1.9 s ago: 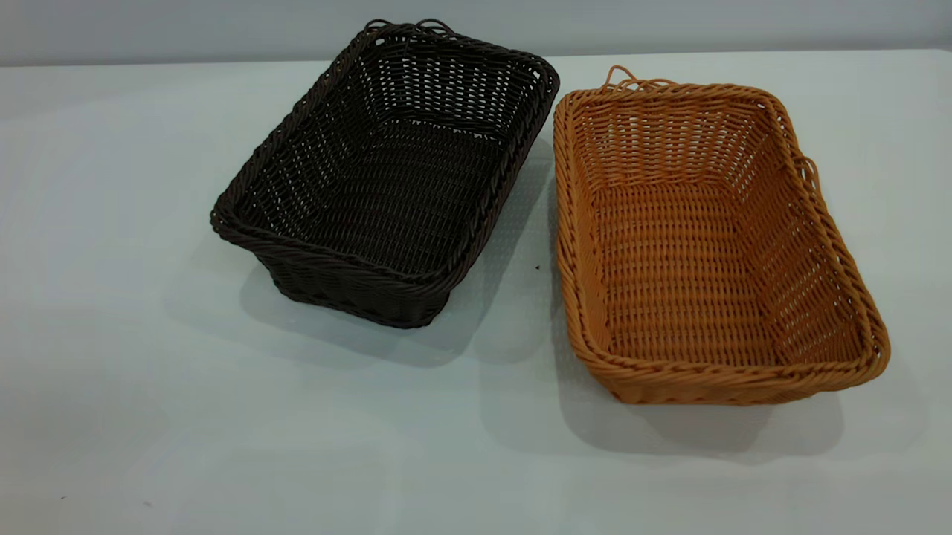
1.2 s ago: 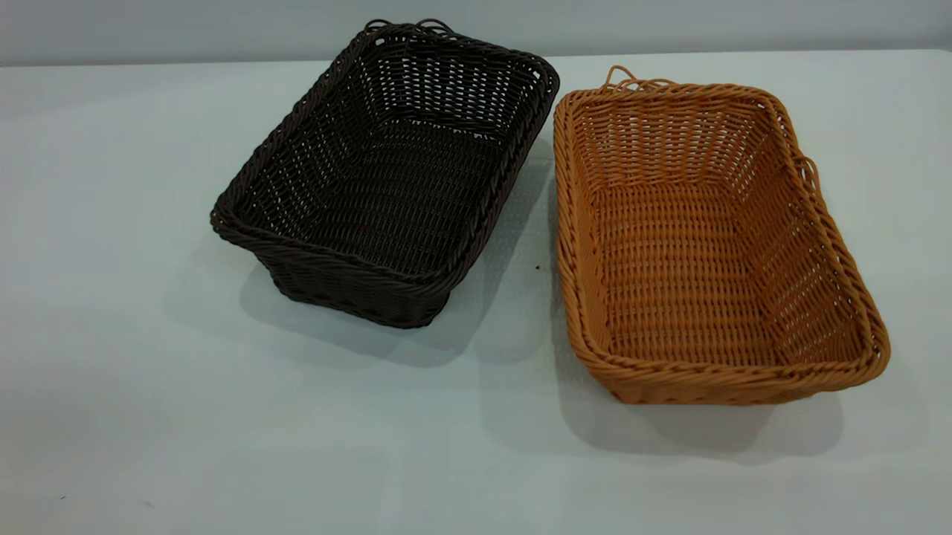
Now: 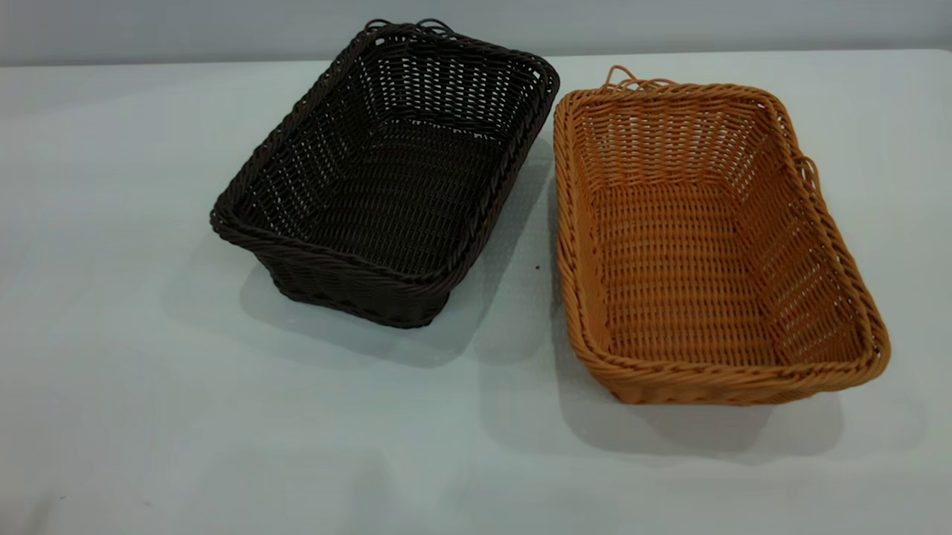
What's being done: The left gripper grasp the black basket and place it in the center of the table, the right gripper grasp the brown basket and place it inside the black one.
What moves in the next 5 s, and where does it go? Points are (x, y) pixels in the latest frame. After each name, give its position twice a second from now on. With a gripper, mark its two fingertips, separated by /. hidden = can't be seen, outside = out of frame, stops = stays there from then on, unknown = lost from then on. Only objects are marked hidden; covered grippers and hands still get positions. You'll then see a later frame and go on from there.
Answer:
black wicker basket: (387, 175) (387, 175) (387, 175) (383, 165) (365, 115) (347, 66) (332, 53) (319, 62) (323, 86) (381, 159) (448, 224)
brown wicker basket: (708, 245) (708, 245) (708, 245) (708, 245) (709, 247) (709, 248) (700, 228) (685, 197) (707, 140) (840, 3) (826, 6)
robot's left gripper: outside outside (173, 19)/(231, 27) (276, 93)/(326, 102) (317, 136)/(327, 138) outside outside outside outside (379, 46)/(380, 53) (456, 115)/(456, 124)
robot's right gripper: outside outside outside outside (846, 210)/(922, 252) (694, 307)/(755, 370) (709, 360)/(767, 413) (767, 331)/(793, 351) (908, 134)/(914, 138) outside outside

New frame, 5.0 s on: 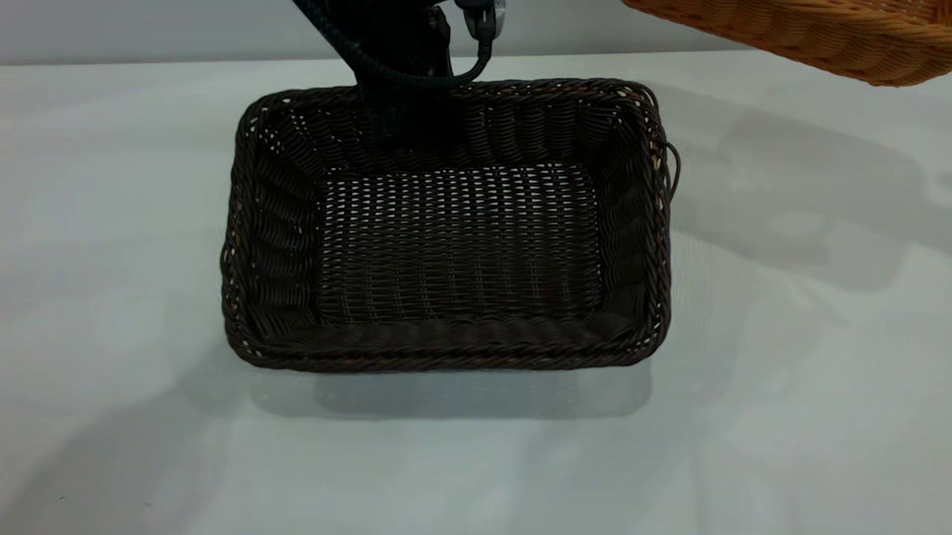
brown wicker basket: (826, 6) (786, 15) (550, 80) (450, 149) (446, 163) stops
robot's left gripper: (456, 115)/(456, 124) (436, 38)/(448, 75) outside outside outside outside outside stops
robot's right gripper: outside outside (770, 27)/(775, 32) (647, 111)/(653, 115) (628, 99)/(670, 124) outside outside stops

